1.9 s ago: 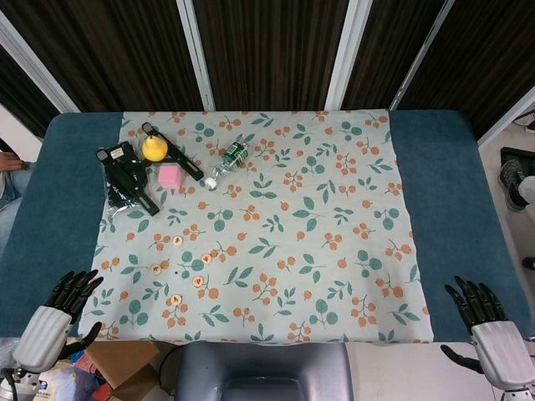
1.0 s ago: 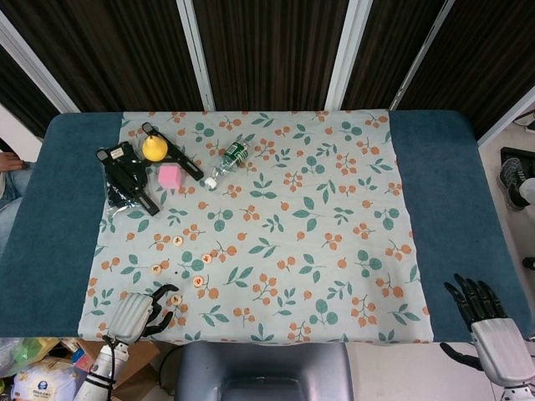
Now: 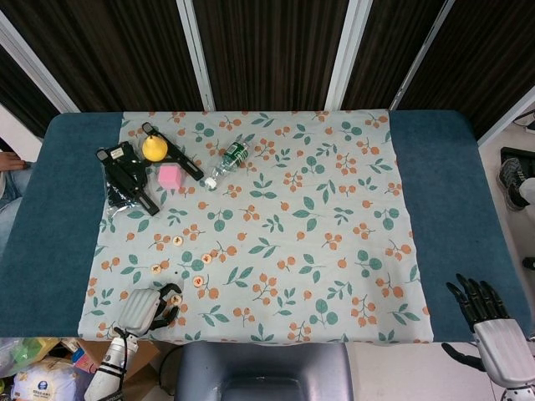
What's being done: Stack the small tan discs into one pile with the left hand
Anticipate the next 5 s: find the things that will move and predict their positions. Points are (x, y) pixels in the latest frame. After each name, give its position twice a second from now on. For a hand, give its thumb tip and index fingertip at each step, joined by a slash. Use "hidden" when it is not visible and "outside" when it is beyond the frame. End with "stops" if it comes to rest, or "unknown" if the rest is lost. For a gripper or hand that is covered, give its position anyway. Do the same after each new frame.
tan disc with dark character: (176, 299) (176, 300) (166, 284) (155, 270) stops
left robot hand: (177, 307)/(181, 292) (177, 306)/(181, 294) (166, 290)/(169, 278) (155, 276)/(157, 264) (156, 274)/(157, 263) (156, 274)/(159, 259) (177, 291)/(181, 272) (192, 292)/(196, 274) (197, 288)/(201, 272) (197, 288)/(201, 275) (194, 285)/(197, 273)
human hand: (18, 157)/(28, 165) (18, 157)/(28, 165) (18, 157)/(28, 165) (18, 157)/(28, 165) (18, 157)/(28, 165) (18, 157)/(28, 165) (18, 157)/(28, 165) (20, 157)/(29, 165) (32, 153)/(38, 159) stops

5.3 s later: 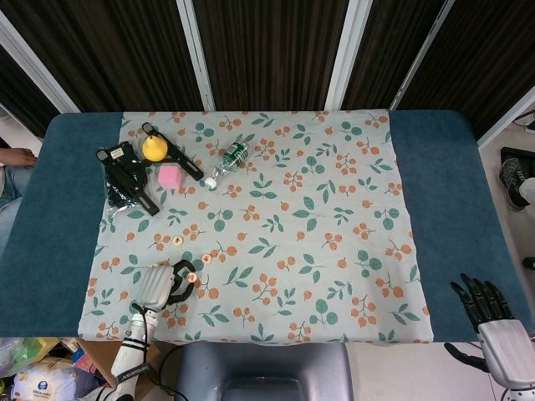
tan disc with red character: (191, 277) (163, 267) (158, 267) (156, 267) (156, 267) (155, 267) hidden (155, 267) (155, 267) (155, 267) hidden
left robot hand: (191, 283)/(194, 271) (164, 273)/(164, 261) (159, 273)/(159, 261) (157, 272)/(157, 261) (157, 273)/(157, 261) (156, 273)/(158, 258) (171, 272)/(173, 255) (209, 267)/(212, 250) (208, 264)/(211, 249) (206, 265)/(208, 252) (202, 264)/(204, 252)

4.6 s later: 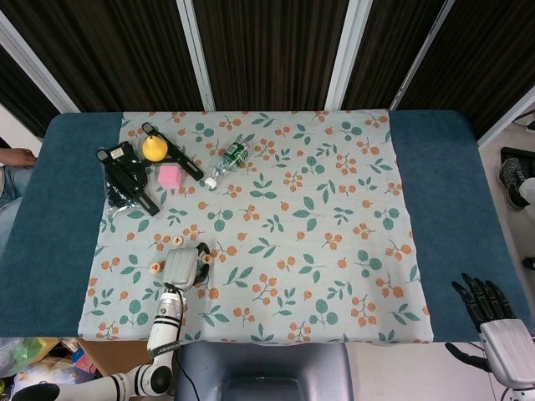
tan disc with red character: (206, 259) (200, 258) (178, 261) (160, 264) (155, 266) (155, 267) (155, 267) (155, 267) hidden hidden hidden
left robot hand: (206, 265)/(208, 253) (200, 264)/(202, 252) (178, 267)/(180, 255) (161, 270)/(162, 258) (155, 272)/(157, 260) (154, 272)/(156, 261) (154, 272)/(156, 260) (161, 258)/(163, 244) (174, 244)/(176, 230) (181, 242)/(183, 228) (181, 245)/(181, 231)

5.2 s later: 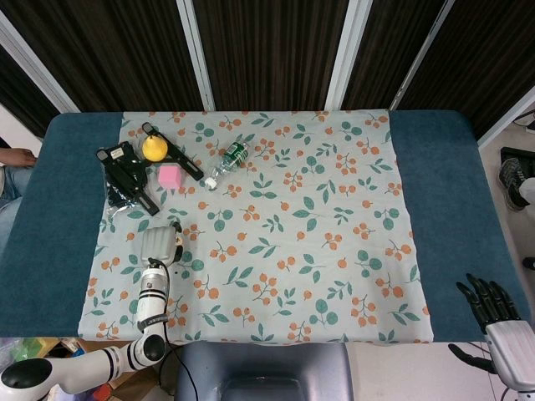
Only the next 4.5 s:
tan disc with dark character: (177, 241) (177, 241) (178, 240) (179, 240) (174, 248) (158, 262) (152, 263) stops
left robot hand: (181, 246)/(181, 232) (179, 246)/(180, 234) (178, 245)/(179, 235) (179, 246)/(180, 235) (174, 254)/(176, 242) (158, 267)/(160, 256) (152, 269)/(154, 257) (150, 269)/(152, 257) (150, 269)/(154, 255) (151, 269)/(155, 251)

